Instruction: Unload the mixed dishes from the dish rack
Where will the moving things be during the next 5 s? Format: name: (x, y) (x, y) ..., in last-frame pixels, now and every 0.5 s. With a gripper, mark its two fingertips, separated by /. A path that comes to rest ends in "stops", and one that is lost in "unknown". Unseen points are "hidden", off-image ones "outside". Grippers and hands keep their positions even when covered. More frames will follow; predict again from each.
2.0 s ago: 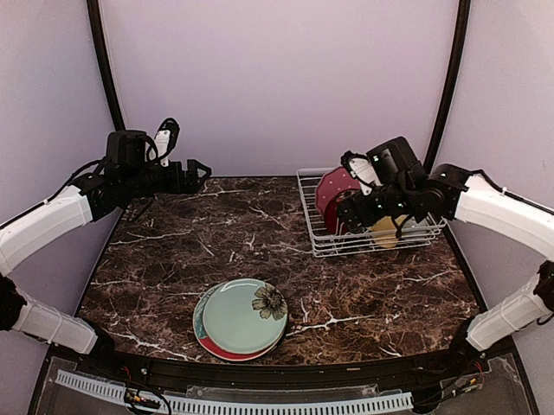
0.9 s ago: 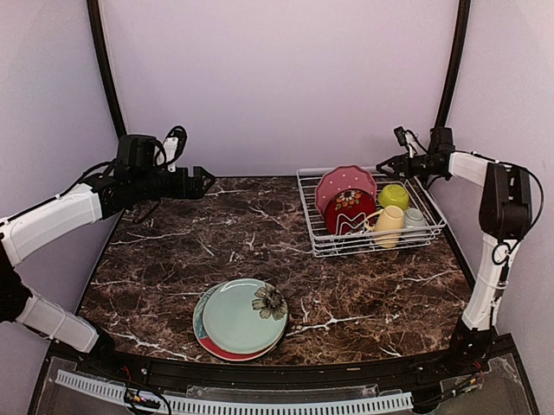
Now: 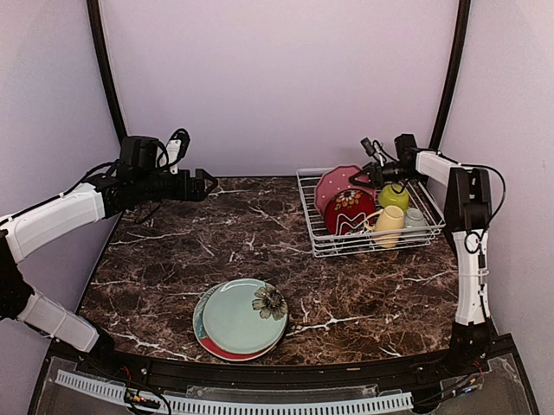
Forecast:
pink polka-dot plate: (345, 192) (344, 192) (345, 186) (353, 179) (368, 169) (395, 155) (352, 171) (290, 229) (256, 287) (246, 305) (239, 308)
robot's right gripper: (350, 181)/(352, 178) (351, 183)/(351, 179) (352, 178)/(352, 175) (359, 160)/(360, 156) (368, 160)/(372, 155) (402, 143)/(409, 141) (380, 157)/(384, 161) (305, 213)/(309, 217) (263, 269)/(268, 270) (250, 289)/(254, 289) (243, 290)/(248, 290)

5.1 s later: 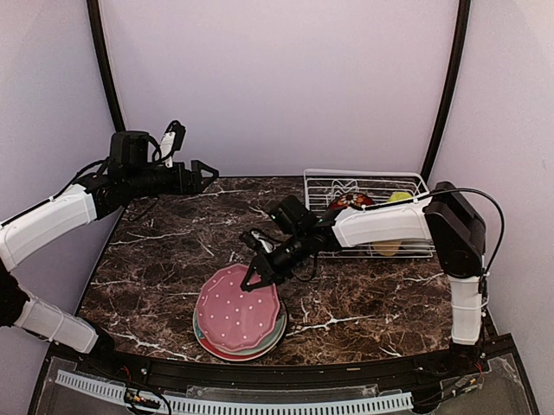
robot's left gripper: (192, 175)/(217, 174) (192, 175)/(217, 174) (192, 175)/(217, 174) (180, 168)/(208, 170) (167, 175)/(198, 179) (172, 184)/(203, 190) (174, 185)/(205, 191) (178, 187)/(208, 193) stops
robot's right gripper: (243, 289)/(247, 290) (246, 293)/(255, 292) (248, 297)/(265, 291) (246, 289)/(269, 274) (271, 235)/(293, 216) (335, 196)/(359, 183) (371, 203)/(394, 190) (361, 208)/(378, 196) (352, 206)/(359, 197) (356, 201)/(357, 197) (359, 195)/(360, 193)

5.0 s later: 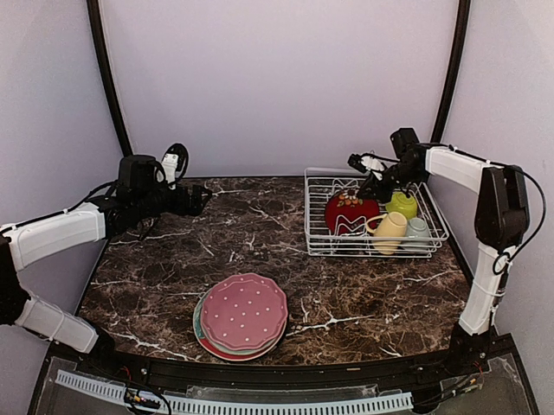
red floral plate: (352, 213) (357, 185) (361, 176) (359, 170) (335, 170) (277, 254) (261, 287) (246, 309) (245, 315) stops
robot's left gripper: (182, 188)/(211, 193) (182, 188)/(211, 194) (178, 188)/(207, 191) (172, 179)/(201, 181) (171, 161)/(201, 162) (166, 159)/(197, 164) (166, 157)/(196, 162) (169, 160)/(198, 165) (171, 162)/(200, 167) stops
robot's right gripper: (359, 196)/(359, 193) (367, 173)/(368, 171) (374, 161)/(375, 160) (376, 158)/(377, 158) (352, 161)/(353, 162) (296, 239)/(297, 239) (277, 271)/(279, 271) (259, 292)/(262, 291) (257, 294)/(271, 288) (260, 271)/(278, 262) (302, 218)/(332, 209)

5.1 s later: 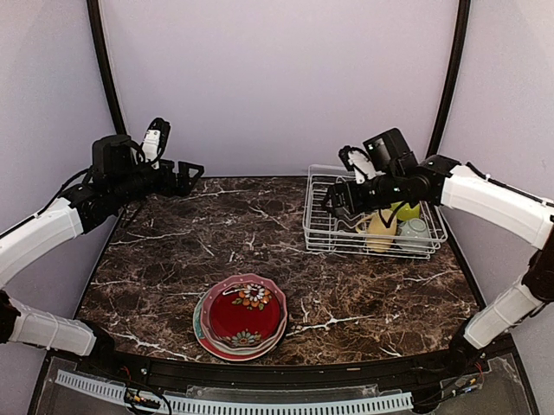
yellow mug: (379, 231) (379, 231) (379, 231) (379, 231) (381, 229) (384, 223) (388, 219) (385, 217) (377, 215) (378, 225) (378, 225)
robot's left gripper: (174, 164)/(202, 170) (175, 165)/(203, 170) (177, 166)/(205, 171) (178, 167)/(206, 172) (179, 168)/(207, 173) (179, 173)/(208, 178) (202, 186)/(229, 188) (208, 186)/(234, 184) (217, 197)/(241, 187) (256, 209)/(277, 195) (257, 210)/(278, 199)
robot's right gripper: (322, 206)/(354, 200) (367, 204)/(400, 206) (368, 223)/(396, 223) (369, 223)/(393, 222) (372, 218)/(396, 217) (375, 214)/(397, 212) (383, 213)/(406, 211) (383, 202)/(405, 203) (375, 196)/(395, 200) (384, 192)/(385, 193) (359, 205)/(374, 209)

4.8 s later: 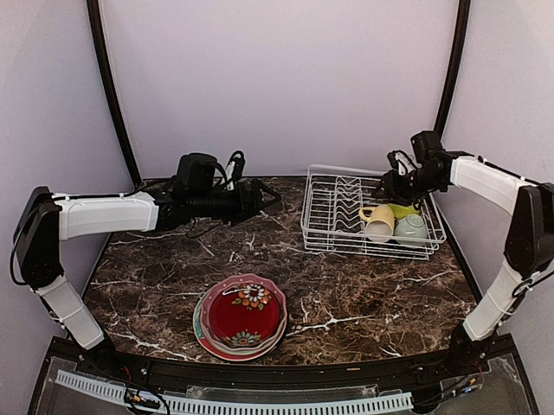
yellow mug: (378, 224) (378, 226) (382, 216) (389, 202) (377, 188) (342, 179) (328, 168) (329, 167) (333, 173) (322, 183) (267, 164)
robot's left gripper: (259, 211)/(279, 198) (253, 209)/(275, 198) (251, 209)/(274, 199) (248, 208)/(272, 198) (248, 200)/(271, 194) (282, 188)/(303, 195) (301, 177)/(319, 182) (308, 170)/(323, 171) (320, 172)/(322, 172) (310, 186)/(312, 186) (254, 163)/(256, 163)
robot's right gripper: (372, 196)/(384, 200) (353, 216)/(364, 218) (360, 215)/(364, 215) (374, 200)/(377, 201) (374, 171)/(376, 174) (342, 155)/(342, 158) (327, 141)/(327, 144) (328, 141)/(327, 144) (329, 149)/(329, 152) (333, 142)/(339, 170) (347, 163)/(366, 177)

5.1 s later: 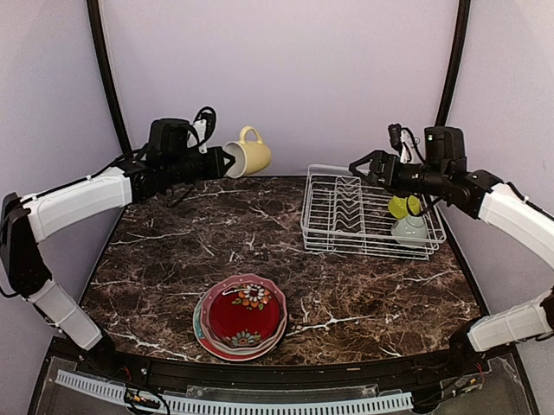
yellow mug: (248, 156) (217, 192) (195, 231) (187, 261) (174, 286) (168, 296) stops
robot's left gripper: (232, 161)/(234, 160) (178, 199)/(180, 198) (179, 233)/(182, 233) (174, 261)/(176, 261) (157, 285)/(160, 285) (147, 296)/(158, 296) (140, 280)/(166, 279) (139, 233)/(171, 235) (142, 222)/(173, 225) (142, 219)/(173, 221) (146, 220)/(177, 222)
robot's right gripper: (350, 167)/(373, 179) (360, 174)/(385, 181) (361, 177)/(388, 184) (364, 176)/(392, 183) (363, 178)/(391, 186) (374, 184)/(404, 190) (385, 215)/(416, 212) (388, 236)/(418, 224) (395, 239)/(421, 224) (396, 240)/(419, 222) (394, 241)/(416, 219)

